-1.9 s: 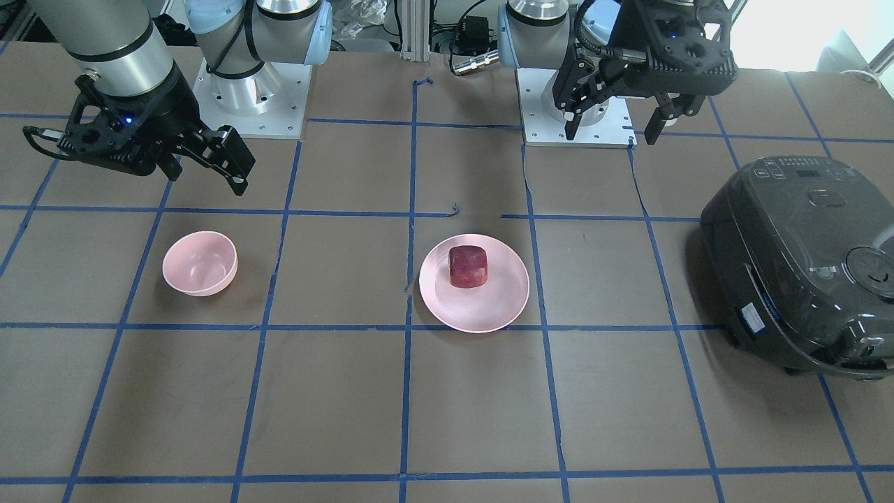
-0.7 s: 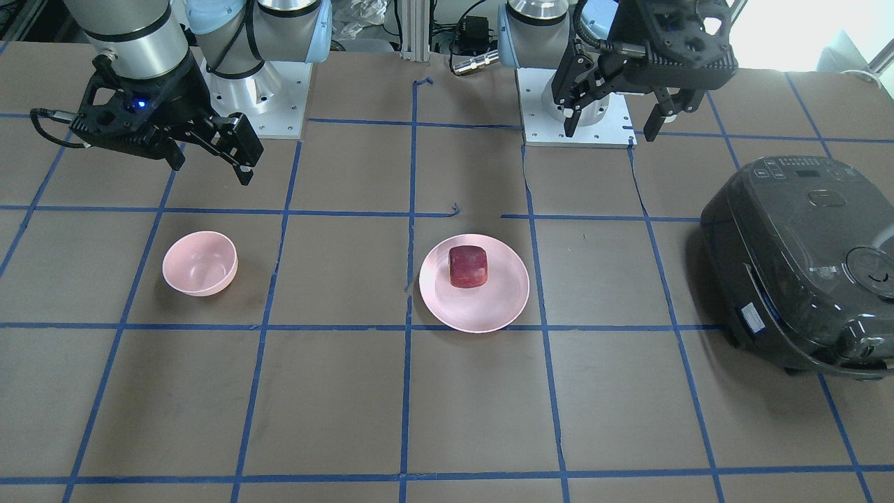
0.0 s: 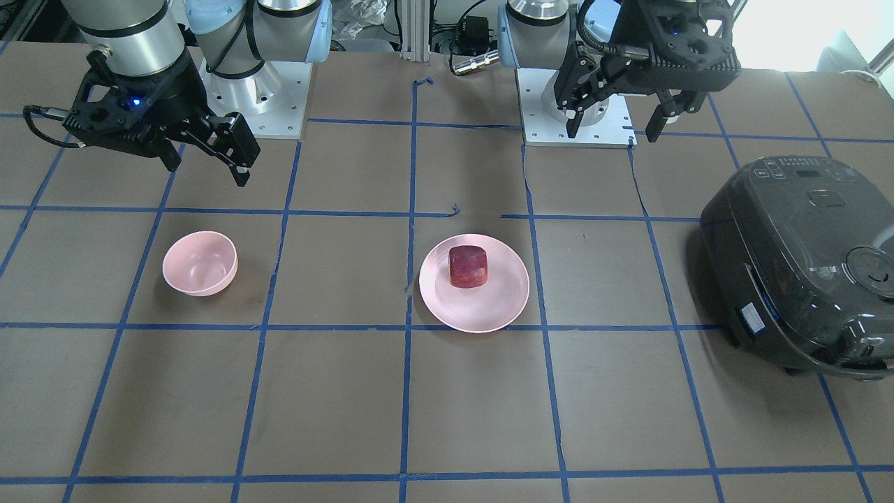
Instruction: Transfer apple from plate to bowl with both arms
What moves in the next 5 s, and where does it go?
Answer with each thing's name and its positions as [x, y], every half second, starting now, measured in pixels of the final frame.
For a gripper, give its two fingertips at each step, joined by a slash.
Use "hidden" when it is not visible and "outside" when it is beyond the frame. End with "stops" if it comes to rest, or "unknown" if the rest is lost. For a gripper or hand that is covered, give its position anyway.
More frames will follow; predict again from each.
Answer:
small pink bowl: [200, 263] [200, 263] [200, 263] [200, 263] [200, 263] [200, 263] [200, 263] [200, 263] [200, 263] [209, 261] [228, 257]
robot's left gripper: [644, 138]/[572, 135] [645, 138]/[572, 135] [645, 138]/[572, 135] [645, 138]/[572, 135] [644, 144]/[572, 141] [618, 180]/[552, 180] [551, 222]/[491, 227] [503, 249]/[453, 256] [490, 250]/[443, 256] [490, 257]/[444, 261] [493, 268]/[457, 270]
robot's right gripper: [243, 182]/[180, 168] [243, 181]/[180, 168] [245, 180]/[182, 167] [248, 179]/[185, 166] [245, 181]/[182, 168] [223, 195]/[159, 188] [179, 236]/[120, 238] [188, 258]/[136, 261] [202, 265]/[153, 267] [193, 268]/[175, 269] [182, 270]/[180, 271]

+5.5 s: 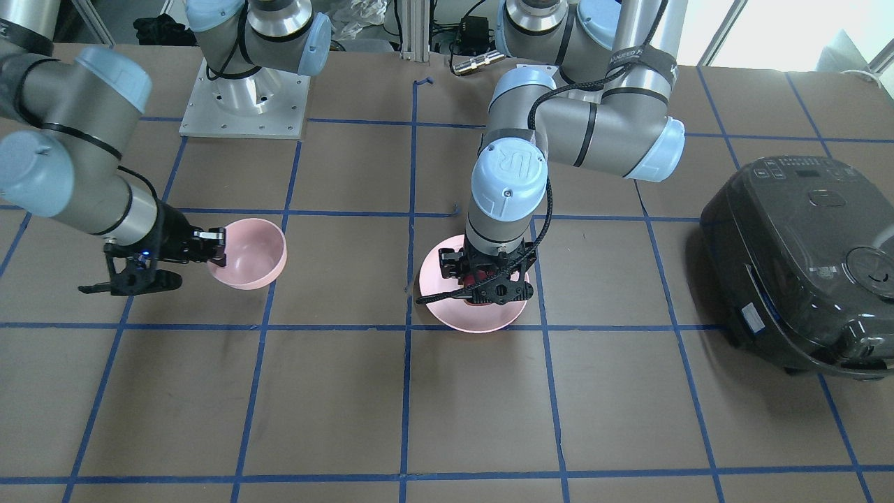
dark red apple: [469, 271] [470, 273] [469, 273] [445, 268] [420, 264] [387, 262] [360, 260] stops
small pink bowl: [249, 253] [299, 253] [347, 253] [351, 255] stops
robot's left gripper: [501, 275]/[463, 278] [498, 274]/[460, 279] [490, 272]/[453, 280] [467, 265]/[429, 274] [433, 246]/[395, 257] [390, 237]/[355, 251] [377, 243]/[343, 256] [379, 245]/[345, 258] [402, 253]/[350, 263] [481, 234]/[416, 229] [583, 171]/[511, 165]
robot's right gripper: [223, 260]/[220, 261] [302, 261]/[300, 261] [320, 259]/[318, 260] [327, 258]/[322, 258] [316, 266]/[278, 271] [245, 269]/[191, 268] [224, 249]/[166, 247] [211, 240]/[150, 237] [191, 230]/[123, 227] [196, 209]/[124, 205] [224, 196]/[154, 191]

